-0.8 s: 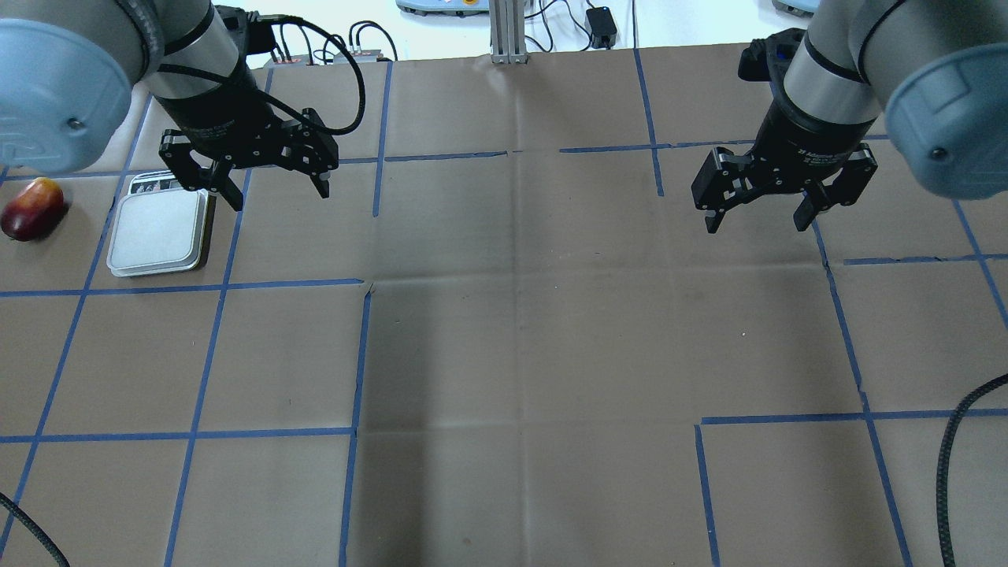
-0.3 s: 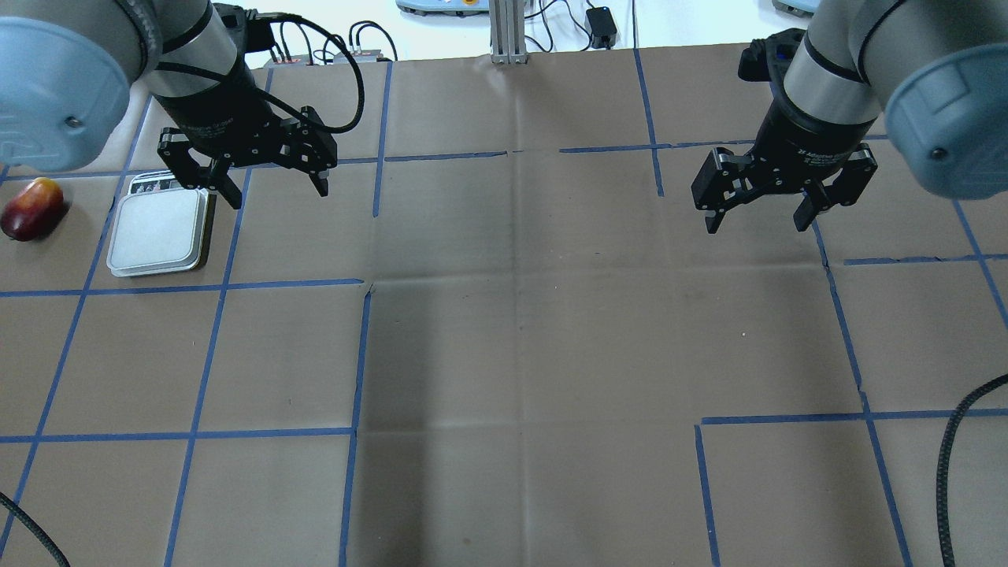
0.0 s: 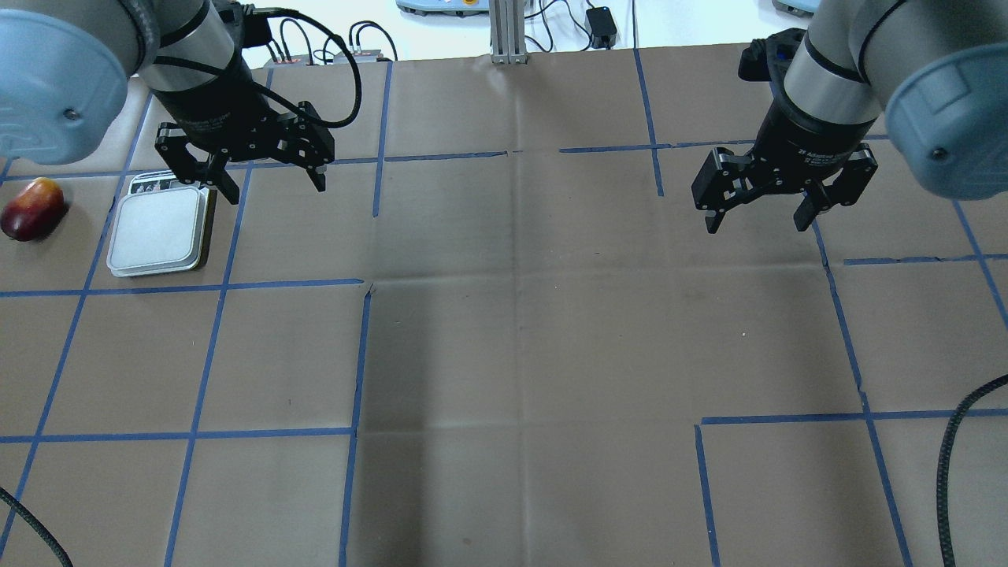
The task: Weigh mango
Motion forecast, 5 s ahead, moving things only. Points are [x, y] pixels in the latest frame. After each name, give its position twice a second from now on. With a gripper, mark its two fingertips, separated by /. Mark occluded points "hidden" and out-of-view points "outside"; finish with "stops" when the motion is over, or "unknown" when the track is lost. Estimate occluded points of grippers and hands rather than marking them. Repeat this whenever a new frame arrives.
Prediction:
red and yellow mango: [33, 209] [33, 209] [33, 209] [33, 209] [34, 209] [37, 207] [44, 205] [44, 202] [44, 203] [32, 195] [61, 173]
robot's left gripper: [240, 199]/[318, 187] [133, 186]/[205, 174] [27, 202]/[87, 201] outside/[35, 221] outside/[41, 216] [8, 216]/[52, 219] [8, 210]/[51, 213] [19, 209]/[54, 212] [25, 210]/[58, 212] [22, 206]/[54, 208] [4, 180]/[38, 181]

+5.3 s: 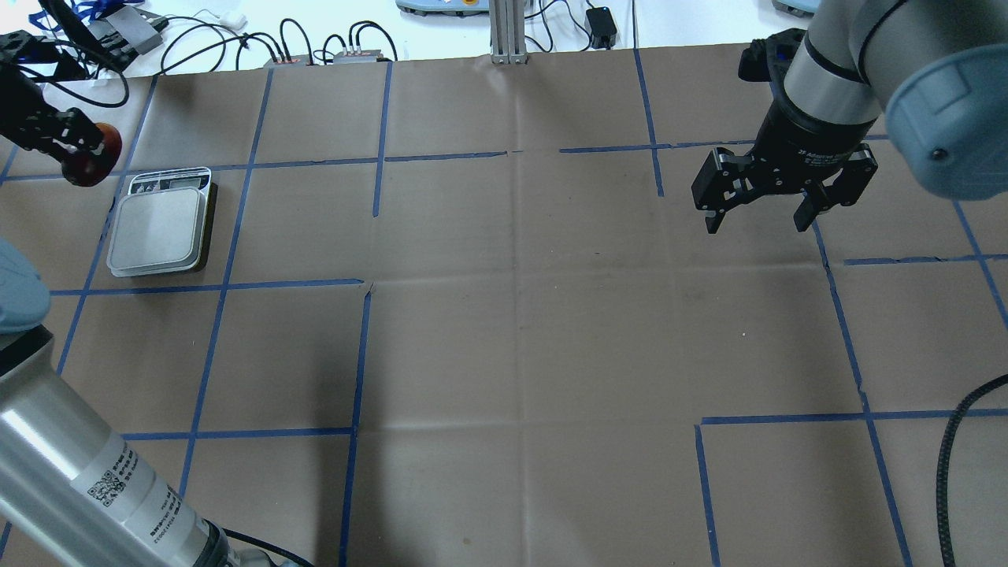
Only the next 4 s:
red and yellow mango: [91, 154] [149, 189] [145, 204] stops
robot's left gripper: [69, 166]/[102, 165] [133, 201]/[167, 198] [128, 217]/[162, 215] [106, 211]/[155, 207] [75, 188]/[136, 180] [123, 175]/[198, 165] [205, 199]/[284, 186] [236, 206]/[315, 193] [237, 205]/[316, 192]

